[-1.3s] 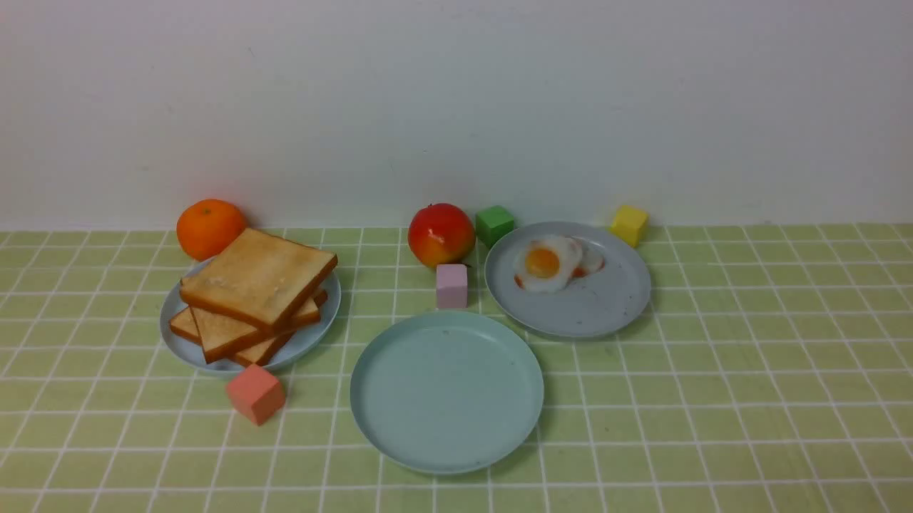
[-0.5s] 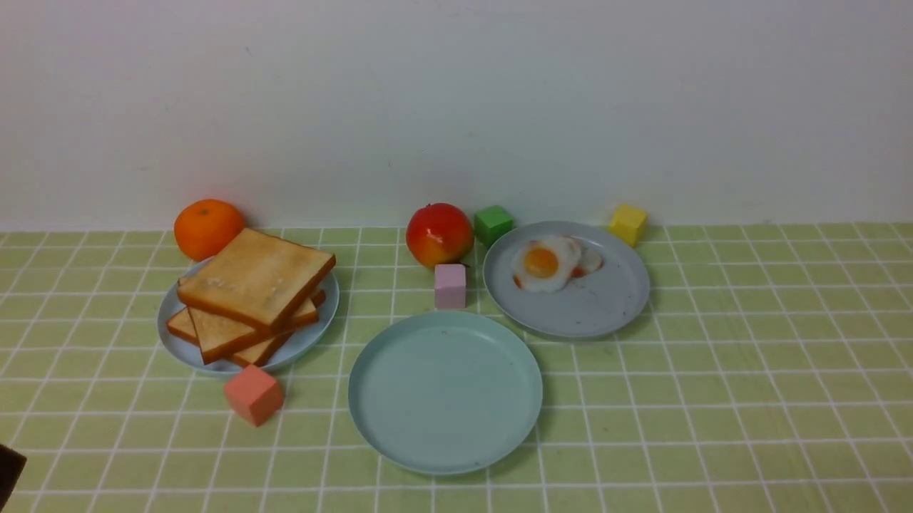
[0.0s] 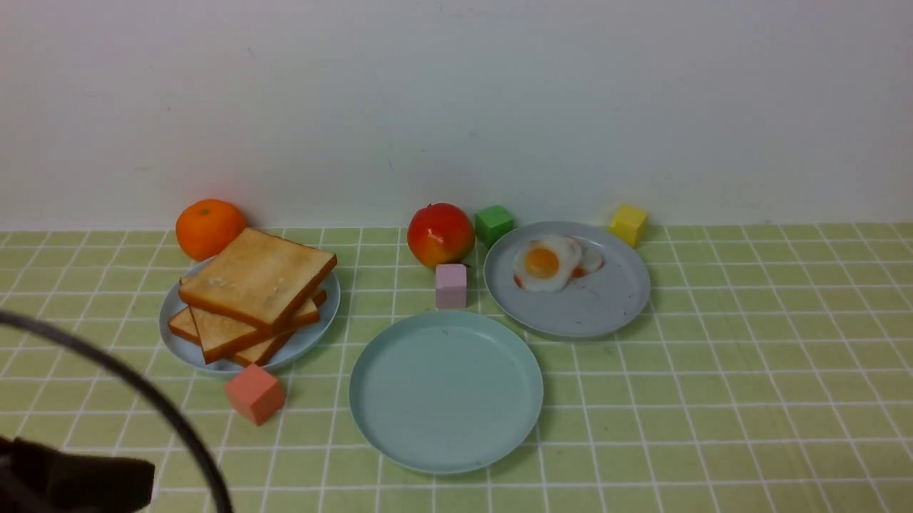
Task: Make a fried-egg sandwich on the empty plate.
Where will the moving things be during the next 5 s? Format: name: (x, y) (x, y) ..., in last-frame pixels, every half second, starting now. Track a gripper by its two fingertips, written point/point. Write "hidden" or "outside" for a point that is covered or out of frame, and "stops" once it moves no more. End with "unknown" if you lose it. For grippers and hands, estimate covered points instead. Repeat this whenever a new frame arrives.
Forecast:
toasted bread slice: (258, 278) (258, 278) (258, 278) (257, 279) (251, 282) (241, 269) (338, 299) (421, 365) (445, 399) stops
robot's left gripper: (129, 480)/(142, 482) (198, 416)/(210, 417) (298, 304)/(309, 308) (269, 271)/(305, 280) (277, 275)/(315, 295) (280, 287)/(293, 294) (368, 275)/(377, 282) (478, 378)/(486, 390) (458, 363)/(488, 405) (395, 282)/(395, 282) (204, 421)/(204, 421)
robot's right gripper: outside outside outside outside outside outside outside outside outside (719, 344)/(740, 340) (640, 259)/(662, 266)

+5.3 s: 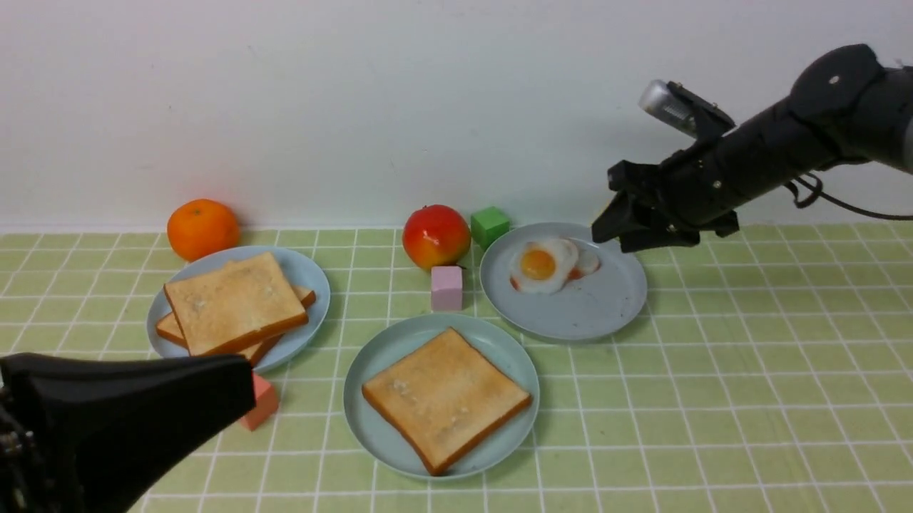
fried egg: (544, 265) (544, 265) (544, 265) (543, 266) (541, 261) (544, 229) (473, 326) (439, 391) (451, 400) stops
robot's left gripper: (246, 379)/(246, 379) (256, 370)/(256, 370) (256, 369)/(256, 369) (255, 369)/(256, 369) (251, 362)/(252, 363) (234, 395)/(237, 397) (217, 411)/(220, 413) (210, 418)/(214, 420) (190, 451)/(197, 455) (300, 495)/(300, 495) (266, 357)/(266, 357)
robot's right gripper: (592, 233)/(618, 242) (562, 237)/(586, 245) (564, 223)/(588, 231) (548, 237)/(572, 248) (558, 247)/(567, 251) (560, 190)/(564, 193) (454, 341)/(460, 343) (451, 345)/(458, 348) (543, 331)/(582, 337) (735, 229)/(738, 229) (851, 392)/(852, 390)

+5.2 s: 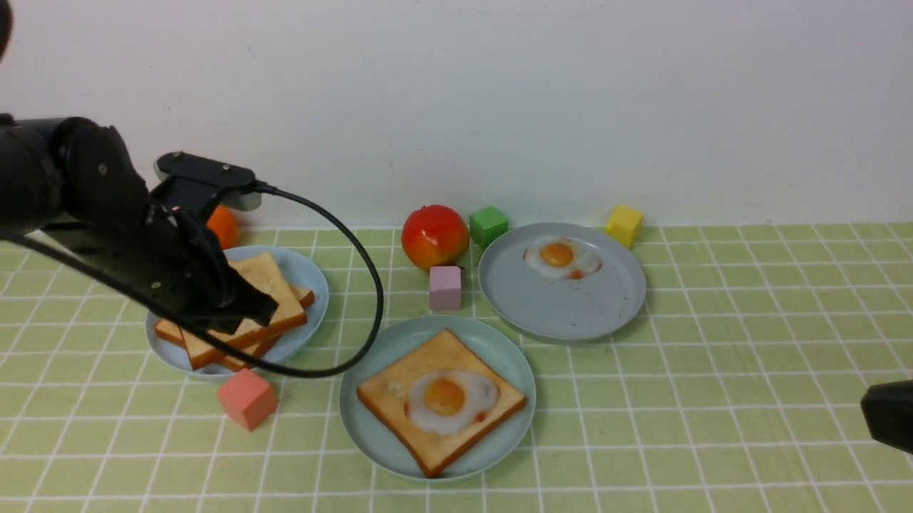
toasted bread slice: (235, 308) (235, 308) (235, 308) (235, 308) (235, 308) (253, 315) (344, 350) (434, 385) (443, 390) (450, 390) (452, 390)
robot's left gripper: (236, 324)/(238, 324) (224, 293)/(254, 324) (241, 313)/(263, 342) (234, 294)/(256, 322) (246, 321)/(264, 350) (251, 332)/(255, 338) (268, 268)/(272, 272) (462, 387)/(466, 393) (481, 396)/(485, 401) (467, 384)/(491, 413) (455, 262)/(476, 274)
robot's right gripper: (868, 412)/(869, 410) (863, 415)/(864, 412) (851, 426)/(854, 422) (850, 448)/(852, 445) (850, 446)/(852, 441) (846, 450)/(848, 445) (846, 468)/(849, 462) (896, 490)/(899, 483) outside outside outside

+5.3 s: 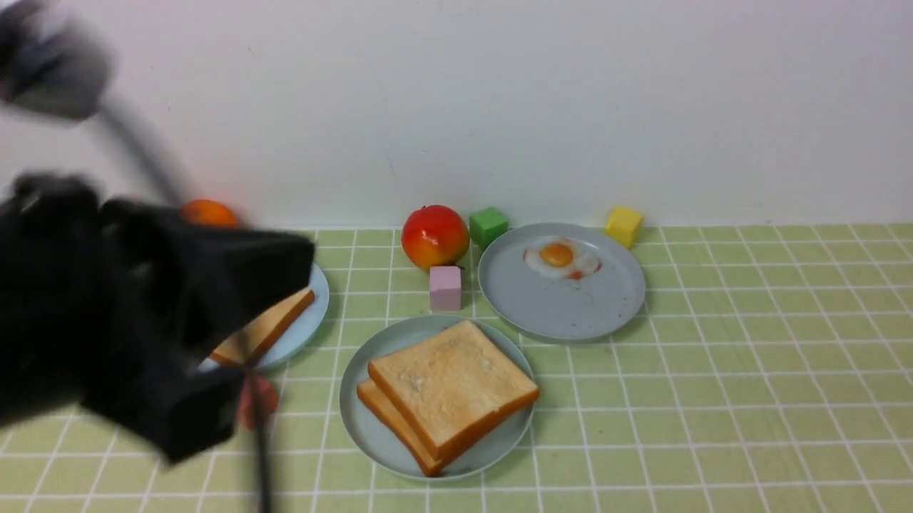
robot's left gripper: (300, 263)/(300, 263) (202, 460)/(202, 460) outside outside outside outside outside outside outside stops

